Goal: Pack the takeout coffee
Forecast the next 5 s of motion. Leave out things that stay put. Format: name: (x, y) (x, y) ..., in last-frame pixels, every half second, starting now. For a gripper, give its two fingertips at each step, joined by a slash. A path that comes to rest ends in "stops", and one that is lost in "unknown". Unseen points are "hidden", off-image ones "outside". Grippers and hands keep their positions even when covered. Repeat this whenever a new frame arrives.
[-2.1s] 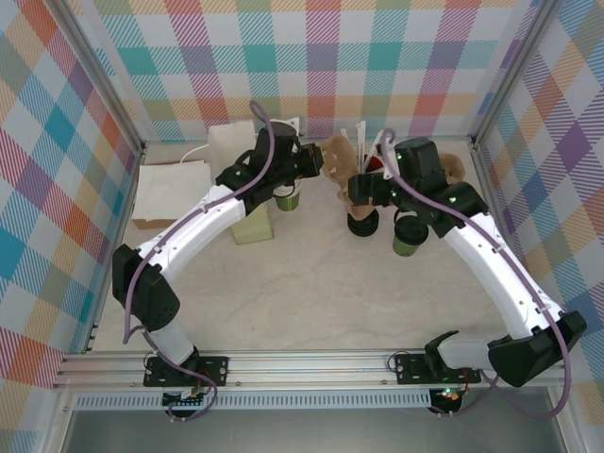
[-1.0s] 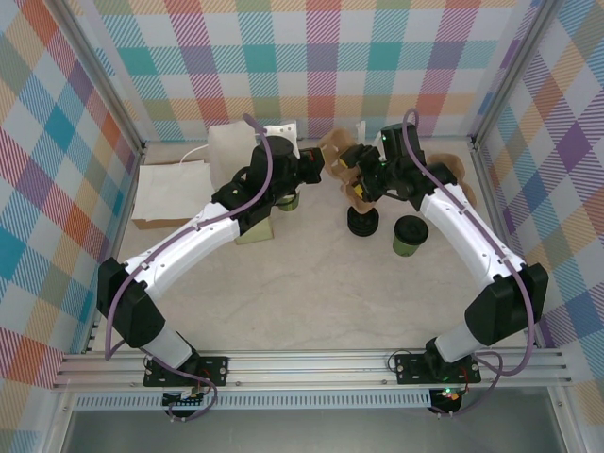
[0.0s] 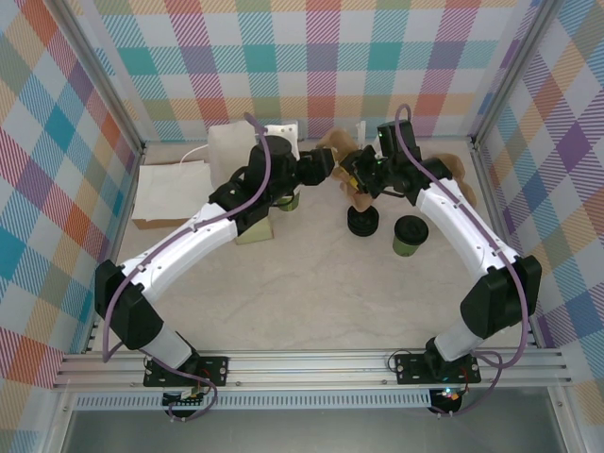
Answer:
brown pulp cup carrier: (347, 170) (357, 170) (361, 173) (360, 173) (352, 166) (329, 161) (312, 168) (305, 185) (314, 202) (320, 210) (321, 212)
paper bag with white handles: (242, 183) (242, 183) (242, 183) (242, 184) (239, 193) (266, 214) (292, 225) (314, 238) (314, 241) (319, 240) (323, 239)
robot's left gripper: (310, 155)/(330, 154) (226, 136)/(252, 128) (188, 155)/(215, 146) (205, 161)/(215, 159) (204, 174)/(204, 174) (237, 194)/(237, 194) (269, 203)/(269, 203) (287, 206)/(287, 206) (291, 210)/(291, 210) (283, 211)/(293, 213) (282, 218)/(291, 220)
robot's right gripper: (342, 167)/(348, 176) (352, 171)/(359, 175) (356, 175)/(363, 176) (354, 173)/(361, 172) (349, 164)/(354, 162) (327, 157)/(331, 153) (312, 168)/(315, 166) (306, 187)/(308, 186) (317, 203)/(320, 202) (324, 205)/(329, 202) (329, 204)/(334, 201)

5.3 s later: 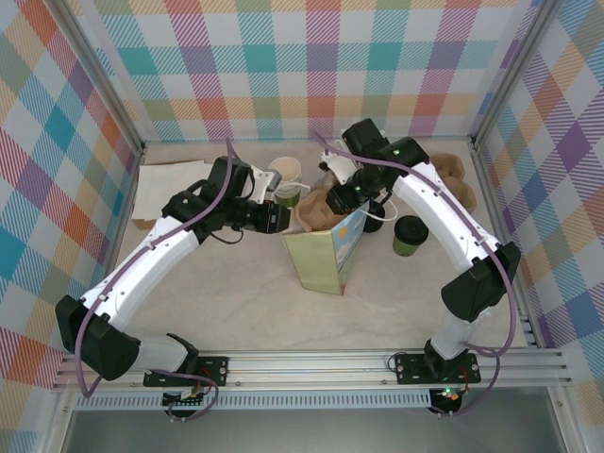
brown pulp cup carrier: (322, 213) (320, 223) (318, 228) (317, 232) (316, 235) (314, 235) (314, 233) (315, 235) stops
paper bag with white handles: (326, 238) (324, 239) (323, 240) (321, 240) (319, 237) (316, 234) (313, 233) (310, 231) stops
robot's left gripper: (283, 219)/(291, 220) (289, 219)/(289, 219) (293, 220)/(293, 220) (288, 215)/(288, 215) (288, 211)/(288, 211) (288, 211)/(288, 211) (285, 212)/(285, 212) (281, 218)/(281, 218) (271, 220)/(285, 218) (263, 178)/(284, 179) (287, 159)/(306, 169)
robot's right gripper: (332, 207)/(337, 203) (330, 218)/(335, 213) (328, 228)/(332, 223) (327, 229)/(332, 224) (326, 232)/(330, 228) (323, 233)/(331, 223) (315, 228)/(330, 211) (307, 211)/(327, 191) (318, 165)/(351, 149) (370, 165)/(409, 164) (378, 185)/(417, 184)

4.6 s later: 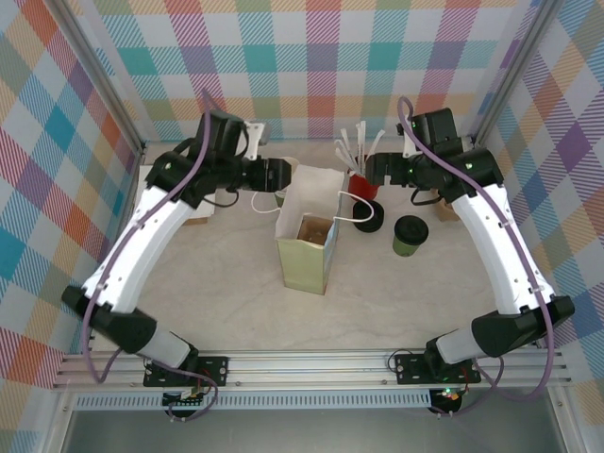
brown pulp cup carrier: (313, 239) (313, 239) (313, 239) (313, 240) (301, 239) (292, 243) (291, 250) (286, 247) stops
paper bag with white handles: (309, 229) (309, 229) (309, 230) (309, 230) (298, 232) (285, 236) (289, 240) (285, 238) stops
robot's left gripper: (267, 172)/(288, 174) (291, 158)/(309, 169) (296, 171)/(307, 179) (301, 174)/(302, 175) (299, 175)/(299, 175) (278, 176)/(278, 176) (252, 193)/(252, 193) (240, 196)/(240, 196) (230, 196)/(252, 187) (221, 185)/(255, 186) (232, 195)/(261, 209)
robot's right gripper: (373, 169)/(412, 169) (379, 188)/(418, 187) (381, 189)/(419, 187) (381, 189)/(420, 188) (381, 190)/(419, 189) (382, 189)/(421, 189) (384, 188)/(422, 188) (393, 200)/(430, 202) (396, 210)/(432, 212) (401, 212)/(438, 213) (398, 222)/(436, 224)

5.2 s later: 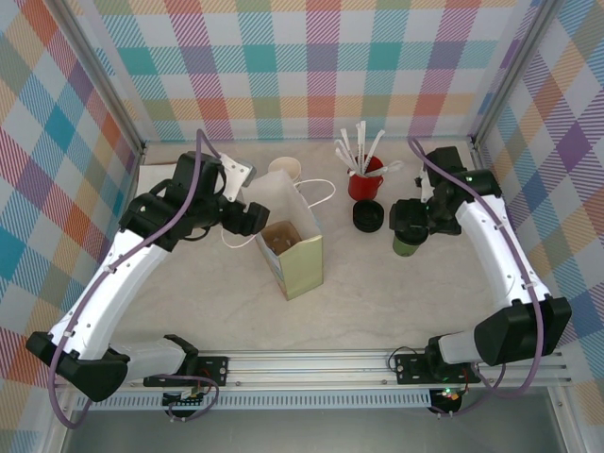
green coffee cup with black lid: (410, 236) (410, 236) (410, 236) (410, 236) (410, 236) (411, 236) (412, 230) (412, 219) (378, 207) (340, 210) (301, 212)
robot's left gripper: (234, 197)/(263, 212) (236, 198)/(265, 213) (238, 199)/(266, 213) (238, 200)/(265, 214) (239, 200)/(266, 214) (239, 200)/(266, 214) (237, 196)/(266, 210) (222, 177)/(252, 182) (244, 172)/(265, 177) (256, 180)/(263, 182) (262, 185)/(265, 186)
robot's right gripper: (398, 224)/(435, 227) (400, 233)/(435, 240) (397, 239)/(432, 245) (394, 237)/(428, 242) (394, 231)/(427, 234) (395, 232)/(425, 235) (398, 232)/(426, 234) (395, 215)/(425, 216) (359, 186)/(391, 182) (305, 191)/(333, 183) (280, 209)/(309, 199)

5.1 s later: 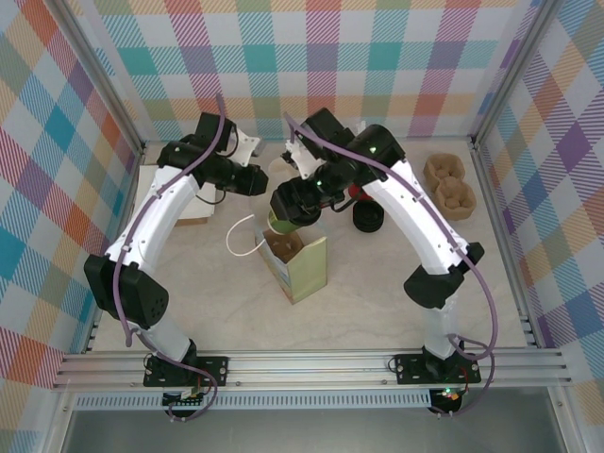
green coffee cup with black lid: (293, 212) (296, 220) (298, 227) (303, 235) (305, 239) (307, 242) stops
robot's right gripper: (279, 213)/(308, 203) (275, 229)/(303, 217) (281, 229)/(309, 216) (289, 237)/(315, 221) (292, 244)/(317, 227) (297, 249)/(321, 232) (297, 254)/(320, 237) stops

